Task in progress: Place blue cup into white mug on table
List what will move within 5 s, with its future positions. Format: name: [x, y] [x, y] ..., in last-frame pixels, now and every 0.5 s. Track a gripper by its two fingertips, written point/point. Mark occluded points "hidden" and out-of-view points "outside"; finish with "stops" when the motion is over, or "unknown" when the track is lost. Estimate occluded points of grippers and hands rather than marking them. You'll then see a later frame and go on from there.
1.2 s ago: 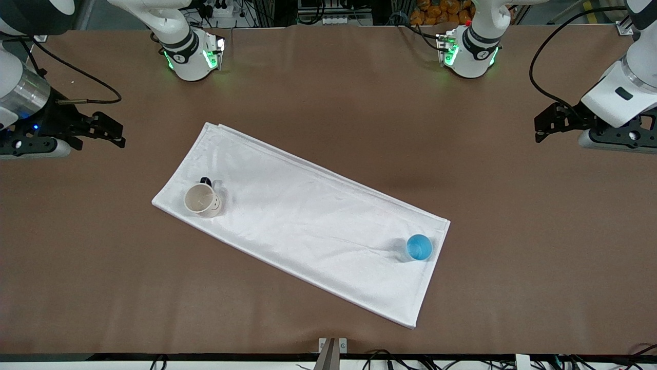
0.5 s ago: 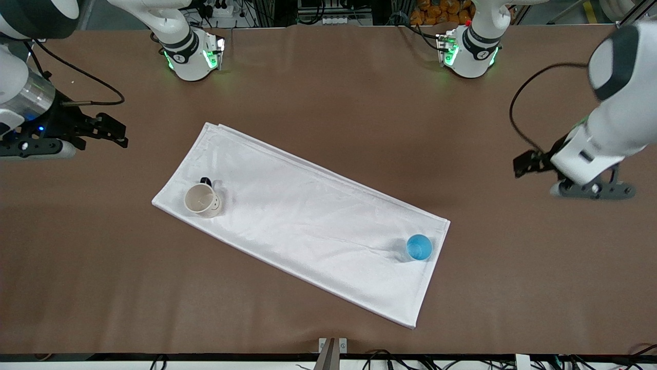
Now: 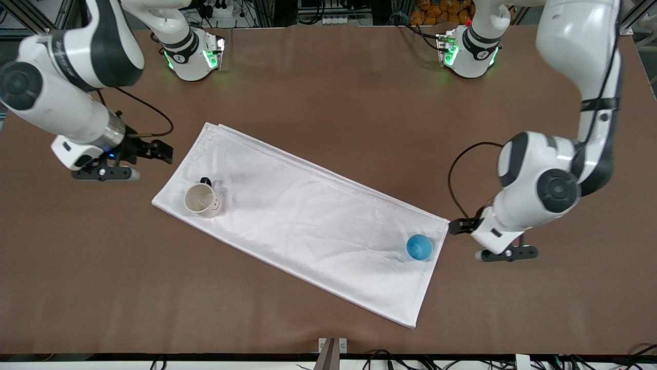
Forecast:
white mug: [203, 199] [203, 199] [203, 199] [203, 199] [205, 201] [217, 204] [291, 174] [334, 157] [364, 145] [371, 145] [371, 146]
blue cup: [418, 248] [418, 248] [418, 248] [420, 246] [432, 245] [459, 233] [470, 200] [466, 181] [460, 168] [454, 163] [434, 154]
robot's left gripper: [454, 232]/[485, 230] [424, 245]/[453, 241] [419, 244]/[445, 239] [427, 244]/[432, 242] [439, 246]/[440, 245] [472, 234]/[473, 234] [481, 199]/[483, 199] [475, 167]/[476, 167] [470, 165]/[472, 165] [469, 165]/[471, 165] [444, 156]/[446, 156]
robot's right gripper: [137, 161]/[170, 160] [171, 173]/[200, 176] [191, 177]/[217, 181] [193, 178]/[218, 182] [205, 183]/[214, 185] [217, 186]/[222, 187] [291, 156]/[297, 156] [350, 121]/[356, 120] [364, 127]/[369, 126] [364, 125]/[379, 124] [347, 107]/[378, 105]

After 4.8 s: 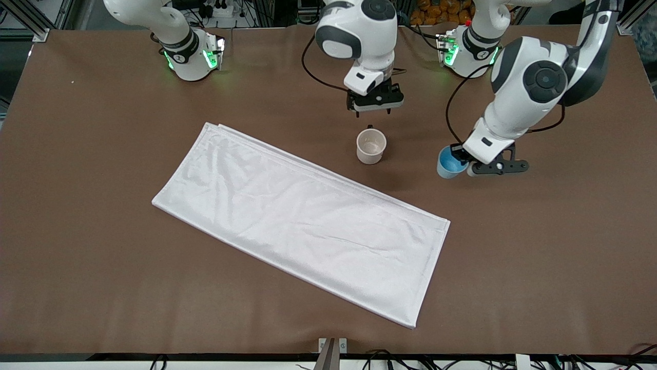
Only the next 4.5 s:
blue cup: [451, 162] [405, 141] [378, 131] [375, 137] [372, 144] stops
robot's left gripper: [462, 163]/[463, 163] [416, 139]/[417, 139] [390, 128]/[391, 128] [379, 134]/[381, 134] [378, 155]/[397, 153] [406, 168]/[437, 163] [489, 166]/[525, 166] [523, 152]/[562, 152] [554, 139]/[600, 144] [549, 137]/[593, 143]
robot's right gripper: [359, 115]/[387, 111] [300, 99]/[337, 99] [167, 116]/[211, 113] [90, 142]/[134, 138] [74, 153]/[116, 149] stops

